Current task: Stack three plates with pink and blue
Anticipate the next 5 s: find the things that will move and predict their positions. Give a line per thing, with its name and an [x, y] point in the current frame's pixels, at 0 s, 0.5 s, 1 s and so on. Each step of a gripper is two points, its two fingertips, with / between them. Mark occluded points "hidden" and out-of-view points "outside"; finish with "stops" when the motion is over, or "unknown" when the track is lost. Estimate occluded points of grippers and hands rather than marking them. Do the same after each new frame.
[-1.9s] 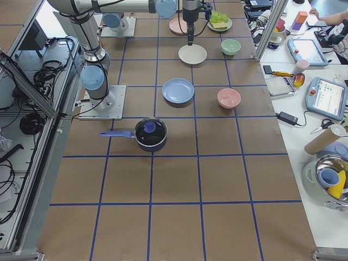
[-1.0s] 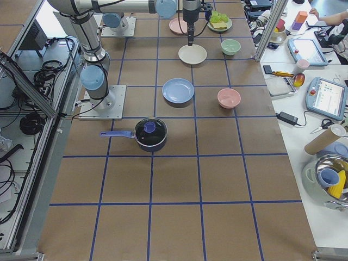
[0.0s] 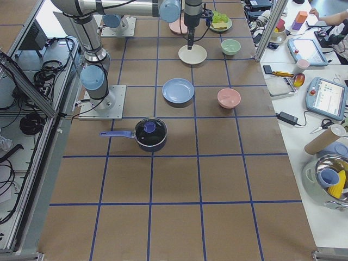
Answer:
robot's left gripper: outside outside outside outside outside outside outside outside outside/[193, 1] [190, 3]/[191, 10] [185, 14]/[185, 20]
robot's right gripper: [190, 38]/[190, 49] [195, 49]/[194, 60] [190, 66]/[189, 78] [185, 78]/[184, 90] [183, 87]/[182, 99] [181, 89]/[181, 102] [181, 92]/[181, 104] stops

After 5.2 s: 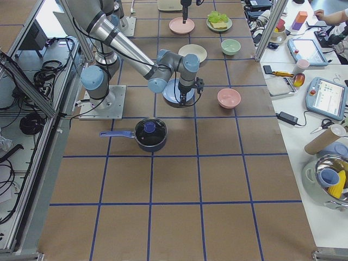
blue plate: [178, 91] [178, 91] [178, 91] [179, 91] [180, 90] [183, 90] [187, 87] [191, 85] stops
pink plate: [182, 25] [182, 25] [182, 25] [182, 25] [182, 25] [182, 25] [182, 24] [183, 24] [187, 21] [191, 20] [193, 27]
robot's left gripper: [183, 16]/[184, 22] [182, 19]/[182, 24] [181, 23]/[182, 28] [183, 28]/[183, 33] [182, 30]/[182, 34] [181, 30]/[182, 33] [182, 32]/[182, 32] [183, 30]/[183, 30] [187, 26]/[187, 26] [191, 26]/[191, 26] [193, 31]/[193, 31]
robot's right gripper: [182, 93]/[181, 105] [181, 93]/[180, 105] [181, 96]/[180, 108] [180, 99]/[179, 107] [180, 103]/[180, 104] [183, 102]/[183, 103] [188, 98]/[187, 99] [191, 95]/[191, 96] stops

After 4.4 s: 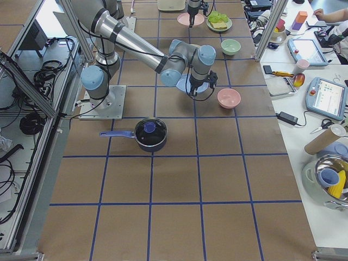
pink plate: [191, 19] [193, 26] [195, 33] [197, 38] hidden hidden hidden hidden hidden hidden hidden
robot's left gripper: [190, 26]/[190, 26] [193, 29]/[193, 30] [195, 38]/[195, 39] [196, 48]/[196, 49] [193, 54]/[193, 54] [190, 56]/[190, 56] [191, 59]/[191, 59] stops

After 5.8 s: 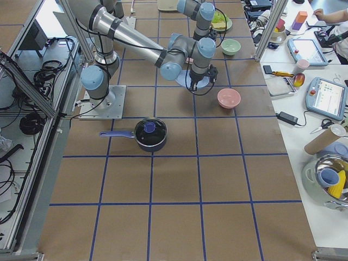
blue plate: [192, 78] [192, 72] [193, 64] [194, 56] [194, 52] stops
robot's left gripper: [195, 44]/[195, 55] [199, 22]/[199, 33] [198, 1]/[199, 11] outside/[193, 1] outside outside outside outside outside stops
robot's right gripper: [191, 89]/[191, 90] [191, 82]/[190, 83] [191, 70]/[190, 70] [191, 59]/[191, 60] [190, 57]/[190, 58] [190, 58]/[190, 59] [197, 51]/[195, 57] [208, 41]/[207, 52] [198, 40]/[198, 50] [186, 39]/[186, 50] [186, 36]/[187, 47]

